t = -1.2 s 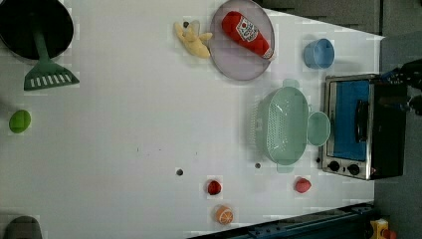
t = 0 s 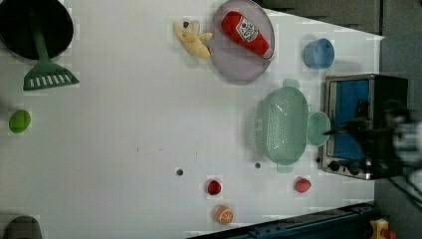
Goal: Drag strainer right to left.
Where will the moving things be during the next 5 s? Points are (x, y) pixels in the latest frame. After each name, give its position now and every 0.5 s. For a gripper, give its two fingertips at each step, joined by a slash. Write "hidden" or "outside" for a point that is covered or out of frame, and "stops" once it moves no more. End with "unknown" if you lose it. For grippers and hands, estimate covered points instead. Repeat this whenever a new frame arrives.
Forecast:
green oval strainer: (281, 126) (281, 126) (281, 126) (275, 126) (267, 127) (244, 133) (224, 130) (203, 126) (183, 131) (175, 130) (170, 130)
robot gripper: (324, 133)/(328, 164) (299, 123)/(301, 153) (275, 113)/(274, 142) (259, 114)/(258, 142) (245, 116)/(245, 145) (220, 120)/(221, 150) (200, 117)/(201, 148) (180, 114)/(181, 145) (160, 119)/(162, 150) (151, 115)/(152, 146) (152, 115)/(154, 147)

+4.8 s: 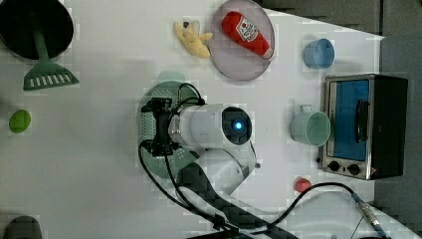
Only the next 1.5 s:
robot gripper: (146, 112)/(146, 144) (163, 118)/(170, 150) (262, 85)/(279, 118) outside

